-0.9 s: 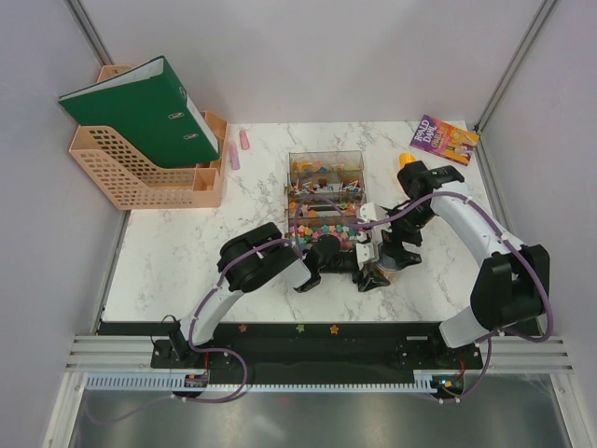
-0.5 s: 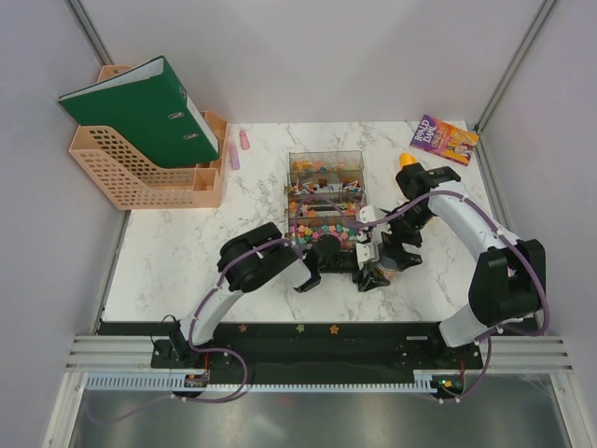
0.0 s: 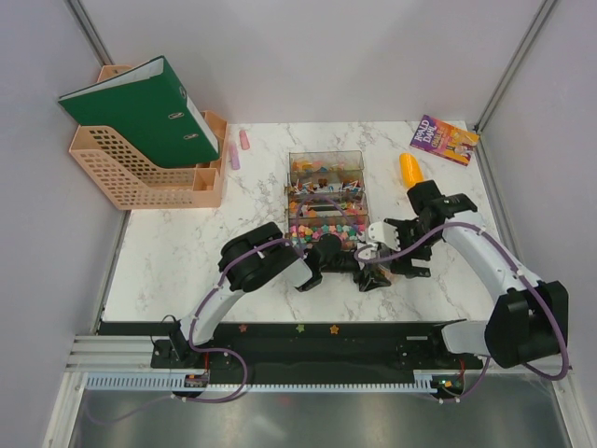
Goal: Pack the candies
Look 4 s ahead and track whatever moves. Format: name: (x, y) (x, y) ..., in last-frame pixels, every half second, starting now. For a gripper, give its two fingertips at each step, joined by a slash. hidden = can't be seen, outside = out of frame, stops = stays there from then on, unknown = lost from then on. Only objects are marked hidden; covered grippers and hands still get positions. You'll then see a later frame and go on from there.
robot's right gripper: (407, 277)/(401, 246) (418, 302)/(414, 271) (408, 281)/(398, 248) (402, 266)/(388, 237) (401, 269)/(384, 240) (399, 268)/(386, 241) (394, 271)/(390, 244) (394, 272)/(396, 244) (424, 297)/(429, 272)

